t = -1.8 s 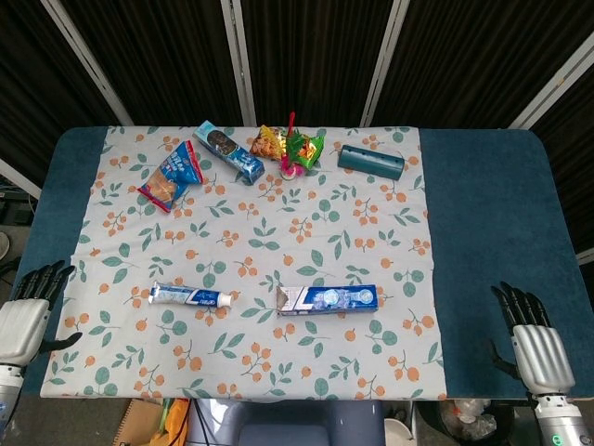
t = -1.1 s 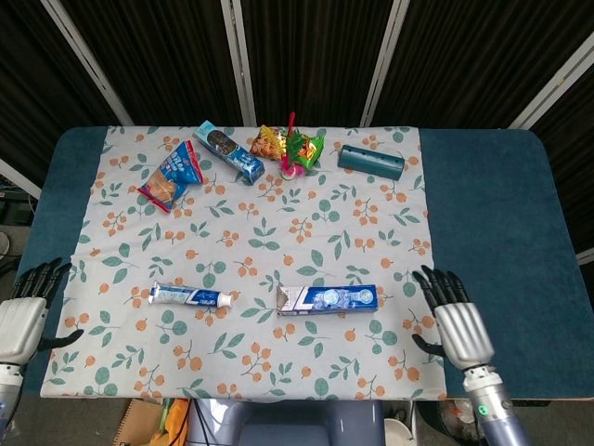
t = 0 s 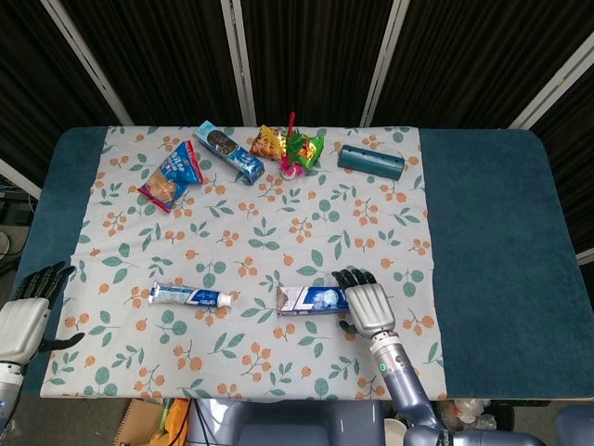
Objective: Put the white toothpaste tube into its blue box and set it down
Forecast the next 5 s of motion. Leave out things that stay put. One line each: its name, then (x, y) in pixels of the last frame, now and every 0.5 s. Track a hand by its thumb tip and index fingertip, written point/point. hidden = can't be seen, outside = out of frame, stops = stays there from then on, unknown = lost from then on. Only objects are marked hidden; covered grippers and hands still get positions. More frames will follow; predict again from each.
white and blue toothpaste tube: (190, 296) (190, 296) (190, 296) (190, 296) (190, 296) (190, 296) (190, 297) (190, 286) (206, 237) (235, 224) (265, 222)
blue toothpaste box: (327, 299) (329, 302) (348, 299) (365, 296) (376, 296) (378, 294) (378, 293) (379, 292) (373, 295) (363, 292) (352, 287)
left robot hand: (84, 334)/(74, 268) (84, 336)/(76, 269) (88, 337)/(82, 271) (116, 329)/(115, 275) (156, 315)/(164, 282) (172, 311)/(180, 283) (177, 308)/(183, 286) (177, 296)/(181, 278) (189, 245)/(199, 226) (212, 231)/(228, 210) (237, 228)/(258, 204)
right robot hand: (341, 322)/(333, 273) (340, 319)/(336, 287) (356, 317)/(358, 290) (374, 316)/(377, 288) (384, 316)/(388, 288) (386, 314)/(390, 286) (386, 314)/(390, 286) (386, 313)/(391, 285) (382, 317)/(386, 287) (372, 314)/(377, 284) (361, 309)/(367, 280)

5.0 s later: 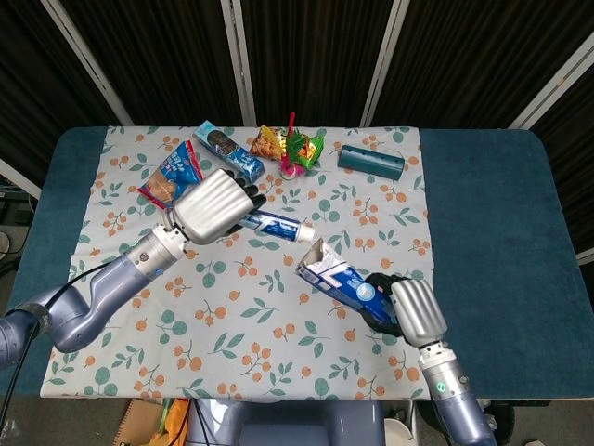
white and blue toothpaste tube: (265, 222) (275, 237) (284, 239) (310, 233) (325, 213) (334, 199) (355, 188) (393, 164) (476, 125) (525, 116) (484, 145)
blue toothpaste box: (352, 287) (354, 285) (355, 285) (358, 277) (363, 267) (372, 261) (386, 256) (414, 242) (476, 224) (511, 214) (483, 212)
left robot hand: (237, 228)/(258, 204) (248, 239)/(273, 218) (258, 240)/(286, 220) (287, 237)/(319, 219) (310, 225)/(345, 209) (321, 218)/(362, 198) (302, 211)/(339, 186) (234, 212)/(252, 180) (138, 240)/(141, 204) (91, 287)/(90, 252) (90, 299)/(87, 264)
right robot hand: (361, 309)/(367, 280) (364, 309)/(370, 278) (364, 309)/(371, 278) (363, 304)/(374, 272) (366, 297)/(382, 264) (372, 291)/(393, 260) (386, 284)/(410, 256) (413, 268)/(442, 245) (466, 255)/(507, 239) (499, 250)/(544, 228) (482, 243)/(514, 213)

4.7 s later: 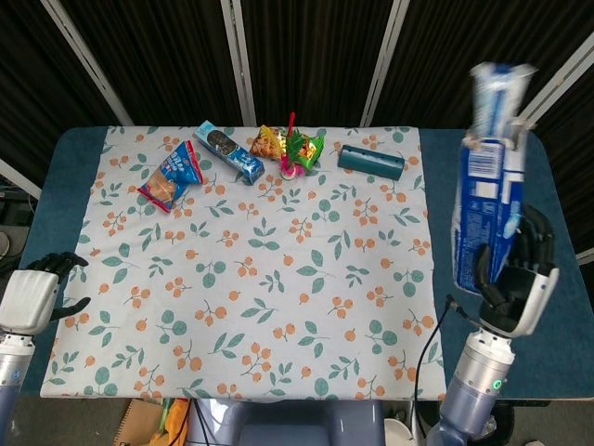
white and blue toothpaste tube: (493, 136) (478, 151) (513, 144) (543, 138) hidden hidden hidden hidden hidden hidden hidden
blue toothpaste box: (488, 212) (479, 213) (509, 209) (533, 210) (567, 241) (584, 253) (574, 240) (566, 231) (559, 220) (548, 215) (464, 235)
right robot hand: (483, 246)/(520, 213) (481, 242)/(510, 213) (511, 240)/(541, 211) (532, 242)/(564, 213) outside outside (587, 259)/(592, 243) (575, 253)/(592, 236) (560, 250)/(589, 232) (546, 249)/(582, 224) (468, 262)/(491, 231)

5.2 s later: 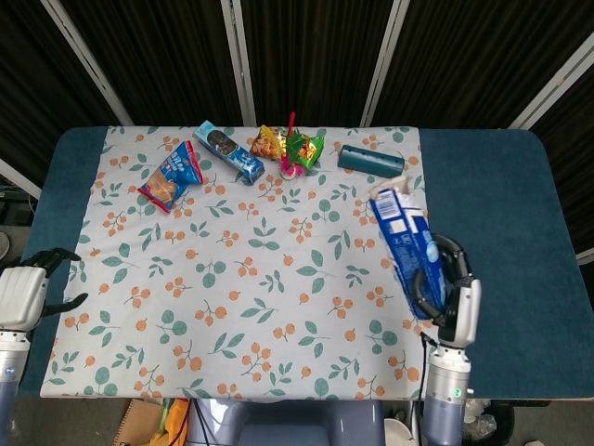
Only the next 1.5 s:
blue toothpaste box: (411, 249) (368, 278) (345, 306) (337, 318)
right robot hand: (419, 270)/(433, 238) (375, 293)/(380, 263) (353, 317)/(354, 283) (345, 329)/(348, 286)

